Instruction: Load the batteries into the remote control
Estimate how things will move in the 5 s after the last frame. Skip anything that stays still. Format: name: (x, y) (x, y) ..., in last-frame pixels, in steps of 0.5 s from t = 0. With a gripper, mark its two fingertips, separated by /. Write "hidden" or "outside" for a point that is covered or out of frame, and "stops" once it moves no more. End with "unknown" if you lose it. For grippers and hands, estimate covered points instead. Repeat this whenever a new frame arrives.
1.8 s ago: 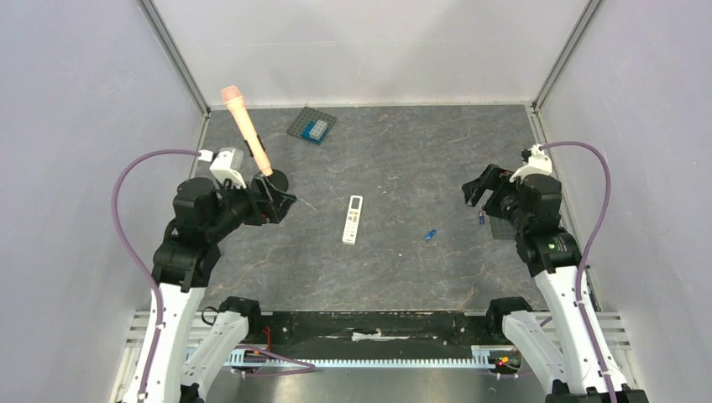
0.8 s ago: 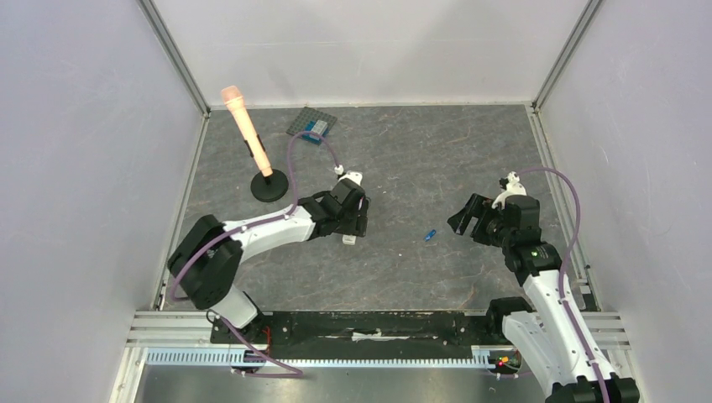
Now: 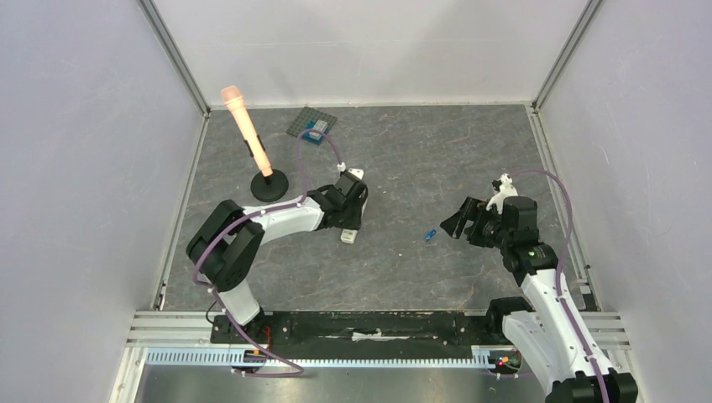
white remote control: (354, 219) (386, 189) (391, 182) (388, 181) (386, 189) (384, 201) (382, 210) (380, 213) (376, 212) (373, 209) (369, 205)
robot's left gripper: (350, 222)/(358, 223) (384, 192)/(390, 194) (392, 185)/(395, 184) (388, 191)/(391, 190) (384, 195)/(390, 192) (369, 184)/(384, 185) (361, 199)/(379, 197) (371, 213)/(384, 210) (372, 210)/(381, 206) (373, 205)/(377, 203) (369, 200)/(372, 198)
robot's right gripper: (441, 224)/(463, 230) (401, 227)/(411, 222) (382, 214)/(383, 208) (374, 209)/(377, 206) (372, 214)/(374, 212) (377, 232)/(384, 226) (381, 232)/(390, 224) (380, 233)/(389, 224) (379, 234)/(387, 224) (377, 232)/(386, 222) (371, 225)/(390, 216)

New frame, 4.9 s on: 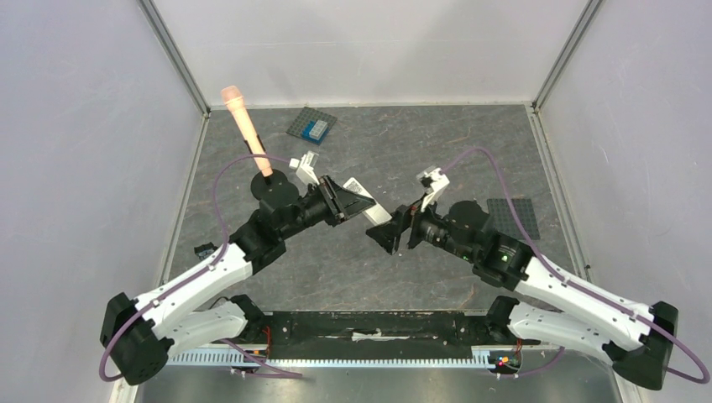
white remote control: (370, 206) (366, 204) (364, 206) (365, 212) (366, 215) (358, 214) (341, 221) (325, 231) (337, 239) (355, 250) (354, 249)
white battery cover: (384, 220) (382, 218) (379, 221) (380, 225) (382, 229) (380, 230) (381, 243) (381, 254) stops
robot's left gripper: (371, 202)/(374, 200) (368, 200)/(369, 198) (366, 199)/(366, 197) (365, 203)/(366, 201) (367, 207)/(367, 204) (354, 205)/(356, 203) (342, 211)/(345, 209) (315, 229)/(319, 227) (339, 233)/(343, 235) (359, 246)/(361, 251) (359, 243)/(361, 247)
robot's right gripper: (367, 229)/(389, 215) (374, 214)/(381, 219) (374, 212)/(375, 218) (374, 218)/(374, 220) (378, 222)/(377, 224) (374, 225)/(376, 232) (373, 231)/(378, 238) (375, 232)/(388, 242) (422, 230)/(442, 237) (427, 233)/(445, 239) (429, 233)/(438, 236)

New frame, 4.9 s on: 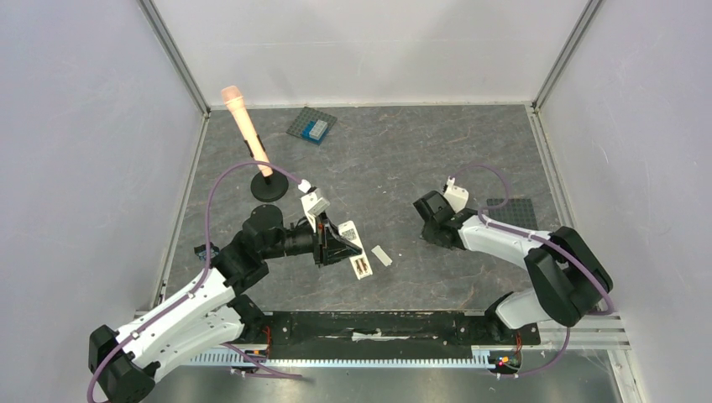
white remote control: (355, 250) (353, 245) (348, 239) (348, 239) (357, 234) (364, 218) (363, 214) stops
blue battery: hidden hidden (397, 230) (393, 261) (381, 241) (373, 228) (374, 221) stops
robot's left gripper: (359, 244)/(361, 248) (356, 238)/(359, 242) (349, 233)/(353, 237) (349, 233)/(352, 236) (358, 229)/(362, 231) (369, 210)/(371, 211) (367, 207)/(368, 206) (365, 205)/(366, 204) stops
robot's right gripper: (429, 234)/(440, 238) (424, 235)/(425, 235) (393, 228)/(394, 227) (390, 258)/(390, 258) (382, 244)/(382, 243) (373, 229)/(373, 229) (377, 220)/(377, 220) (374, 222)/(374, 222) stops

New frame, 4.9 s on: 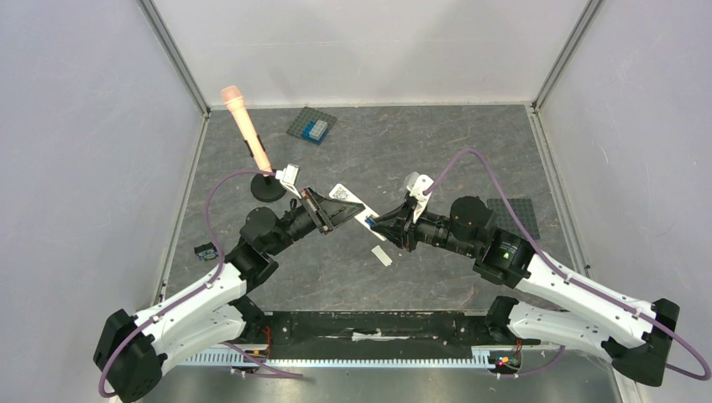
white remote control: (358, 212) (360, 206) (358, 207) (356, 208) (356, 209) (356, 210) (356, 211) (355, 212) (354, 212) (351, 216) (348, 224)
blue battery: (370, 222) (376, 217) (373, 218) hidden hidden hidden hidden (373, 225) (371, 223) (367, 227) (362, 234)
robot's left gripper: (362, 205)/(363, 204) (360, 201)/(361, 200) (359, 202)/(360, 201) (358, 202)/(359, 202) (358, 203)/(359, 203) (359, 206)/(359, 205) (358, 205)/(359, 204) (357, 206)/(357, 205) (357, 206)/(357, 205) (355, 208)/(356, 207) (344, 222)/(347, 221)
robot's right gripper: (371, 225)/(374, 220) (366, 238)/(382, 210) (376, 212)/(397, 207) (365, 215)/(376, 223) (362, 211)/(369, 220) (363, 214)/(366, 219) (364, 215)/(367, 219) (365, 214)/(370, 220) (368, 219)/(370, 221) (370, 219)/(380, 224) (437, 193)/(460, 202)

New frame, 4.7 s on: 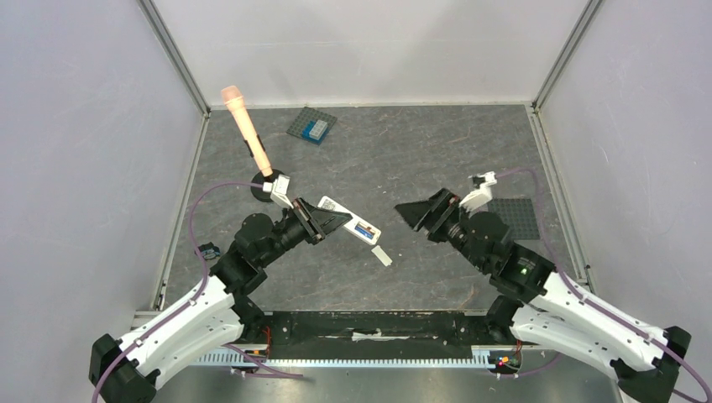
white remote control: (349, 220) (347, 228) (347, 230) (348, 230) (349, 231) (354, 234) (368, 235) (378, 232) (381, 227) stops
blue battery: (364, 230) (360, 238) (359, 241) (360, 241) (361, 242) (365, 246) (376, 249) (384, 246) (387, 241) stops
blue and purple battery: hidden hidden hidden hidden hidden (418, 200) (415, 223) (407, 241) (397, 237) stops
robot's left gripper: (348, 215)/(350, 214) (343, 224)/(346, 223) (344, 228)/(347, 226) (345, 227)/(348, 226) (346, 227)/(349, 226) (351, 232)/(354, 230) (366, 228)/(369, 227) (382, 230)/(383, 230) (384, 219)/(385, 218) stops
robot's right gripper: (398, 205)/(415, 212) (459, 209)/(479, 213) (475, 221)/(495, 226) (476, 219)/(488, 223) (481, 217)/(483, 218) (446, 205)/(447, 205) (412, 227)/(412, 225) (413, 243)/(413, 242) (398, 223)/(398, 223) (392, 236)/(393, 236) (397, 241)/(398, 240)

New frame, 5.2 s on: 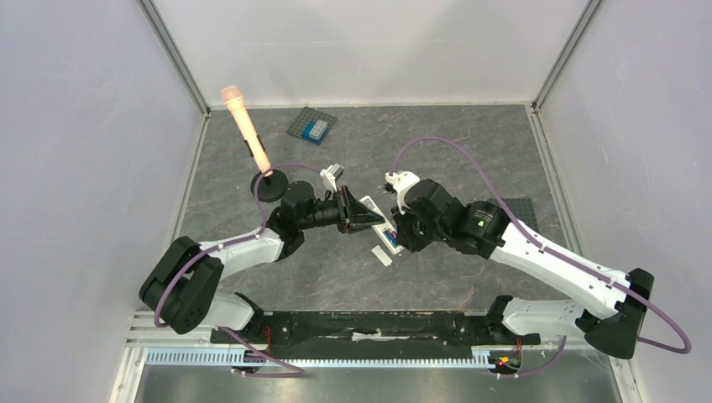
white remote control: (382, 226) (381, 227) (380, 227) (380, 226) (378, 216) (375, 202) (371, 197) (368, 193) (368, 191) (367, 190) (365, 196)
blue battery: (389, 238) (389, 239) (390, 239) (390, 238) (390, 228) (387, 212) (383, 205) (380, 199) (380, 200) (380, 201) (379, 210)
blue and purple battery: (393, 236) (393, 237) (393, 238) (394, 236) (392, 226) (389, 209) (386, 202) (384, 197) (383, 197) (382, 198) (382, 207)
robot's left gripper: (382, 221)/(384, 219) (381, 223)/(383, 221) (381, 223)/(383, 221) (381, 222)/(383, 220) (380, 212)/(380, 209) (375, 194)/(373, 190) (369, 187)/(367, 183) (369, 188)/(367, 184) (369, 190)/(367, 186) (370, 185)/(369, 182) (369, 192)/(369, 190)
robot's right gripper: (398, 239)/(400, 238) (396, 241)/(399, 239) (395, 242)/(398, 240) (390, 241)/(402, 233) (389, 221)/(412, 217) (388, 205)/(404, 207) (395, 198)/(402, 202) (394, 197)/(400, 201) (393, 199)/(397, 202) (392, 203)/(394, 205) (392, 214)/(395, 217)

